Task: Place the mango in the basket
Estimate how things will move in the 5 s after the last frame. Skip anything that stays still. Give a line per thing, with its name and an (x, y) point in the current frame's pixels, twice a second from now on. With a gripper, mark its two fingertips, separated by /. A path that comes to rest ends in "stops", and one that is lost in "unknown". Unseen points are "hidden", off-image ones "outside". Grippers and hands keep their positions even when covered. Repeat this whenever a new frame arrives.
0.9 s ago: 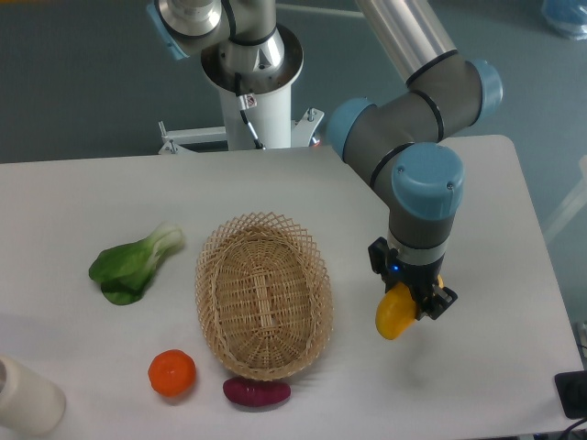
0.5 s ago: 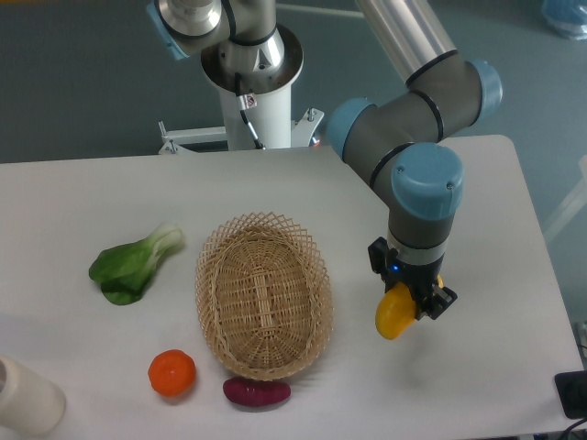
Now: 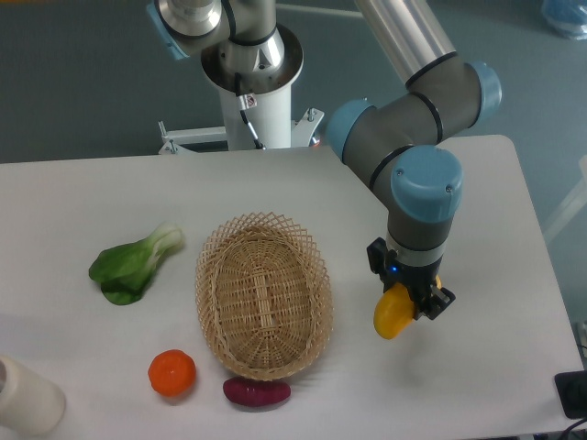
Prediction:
yellow mango: (407, 305) (405, 305) (383, 304) (342, 299) (303, 293) (276, 290) (278, 301) (281, 312) (282, 317) stops
gripper: (410, 311)/(395, 298) (407, 309)/(393, 297) (402, 308)/(388, 295) (344, 307)/(331, 294) (301, 297)/(289, 284) (280, 297)/(266, 281) (283, 307)/(254, 272) (303, 305)/(270, 270) (374, 293)/(335, 260) (425, 286)/(388, 248) (458, 277)/(420, 241)

